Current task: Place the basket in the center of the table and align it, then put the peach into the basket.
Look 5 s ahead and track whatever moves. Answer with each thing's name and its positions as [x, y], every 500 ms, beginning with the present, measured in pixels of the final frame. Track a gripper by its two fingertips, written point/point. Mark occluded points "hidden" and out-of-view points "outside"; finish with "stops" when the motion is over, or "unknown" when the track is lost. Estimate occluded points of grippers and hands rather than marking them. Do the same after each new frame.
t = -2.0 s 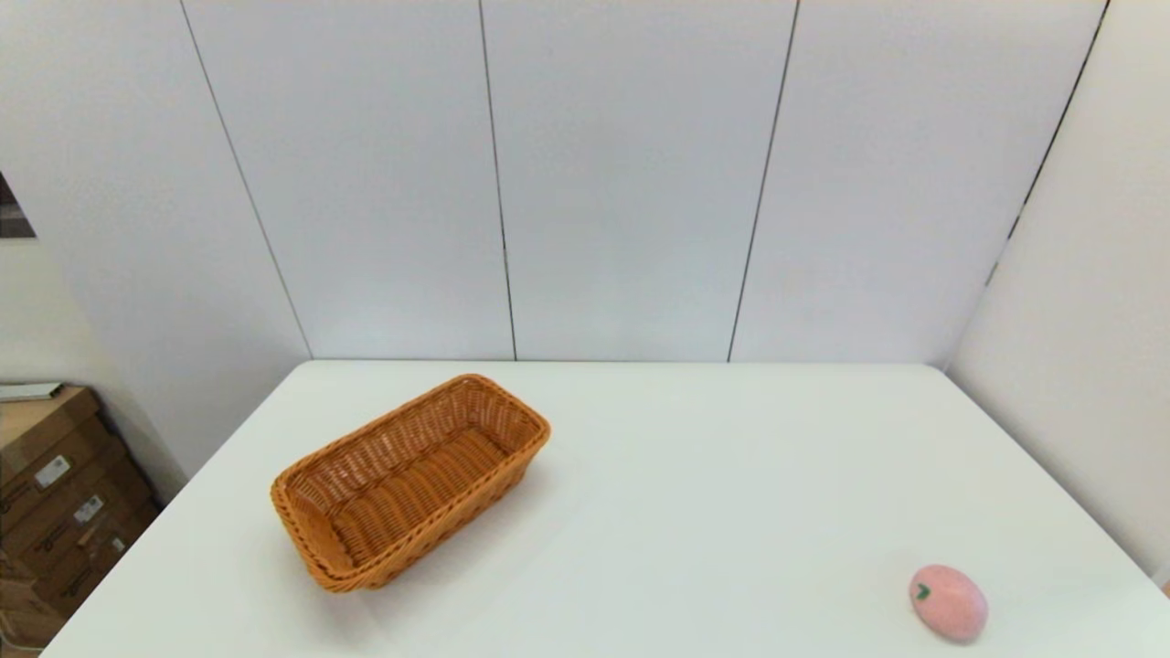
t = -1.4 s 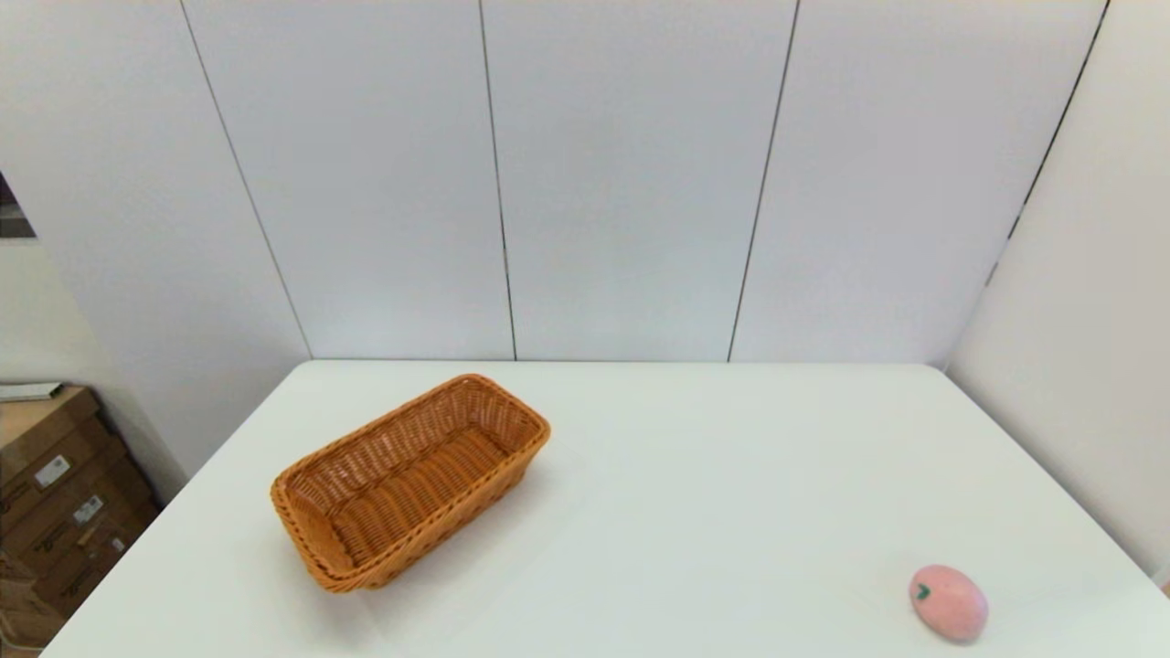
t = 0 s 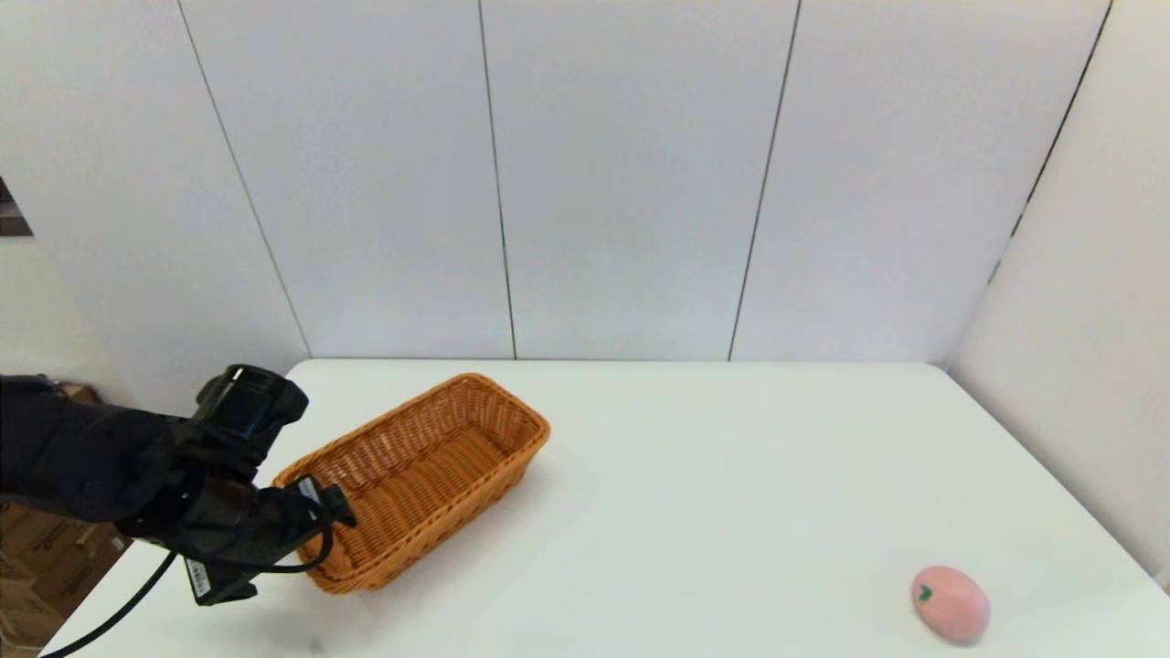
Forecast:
brown wicker basket: [411, 481] [411, 481] [476, 483] [556, 486] [640, 521] [640, 536] [642, 536] [631, 525] stops
left gripper: [355, 525]/[256, 592] [355, 535]/[296, 575] [395, 527]/[359, 551] [446, 514]/[429, 524] [525, 525]/[508, 532] [532, 539]/[516, 547] [536, 543]/[519, 550] [526, 529]/[510, 536] [522, 526]/[505, 534] [531, 523]/[496, 543] [526, 471]/[480, 490]

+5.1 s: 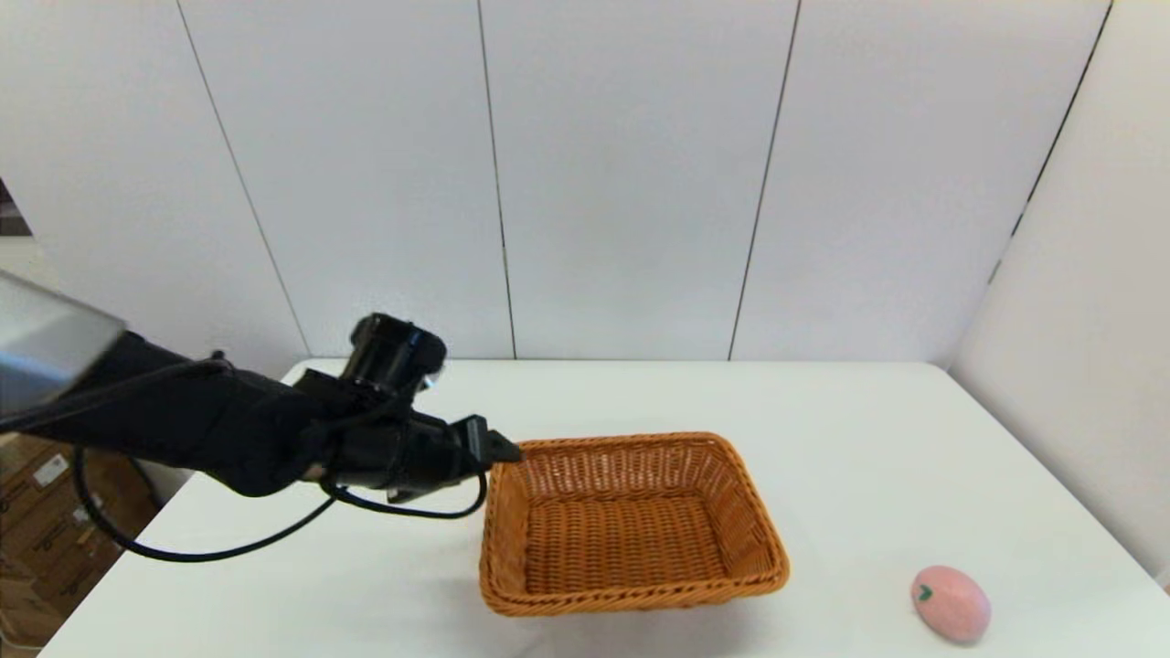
left gripper: [523, 453]/[475, 472] [402, 322]/[384, 324] outside outside outside outside outside outside outside outside outside
right gripper: outside outside outside outside outside outside outside [932, 616]/[976, 585] [909, 603]/[954, 574] [935, 611]/[960, 580] [944, 599]/[960, 569]

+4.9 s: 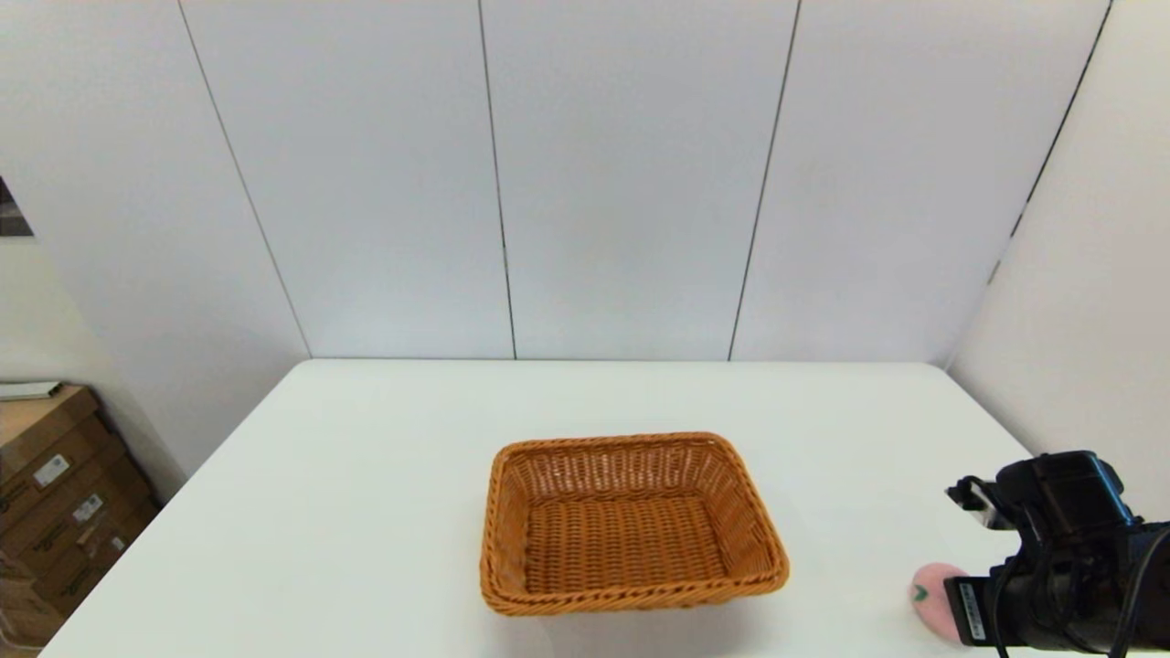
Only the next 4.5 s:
pink peach: [947, 601] [910, 491] [766, 450] [704, 465] [671, 472] [643, 556] [671, 557] stops
right gripper: [947, 616]/[962, 583] [917, 492]/[941, 482] [777, 444]/[797, 440] [715, 464]/[737, 456] [675, 472]/[700, 462] [670, 467]/[723, 440] [784, 377]/[863, 347] outside outside outside

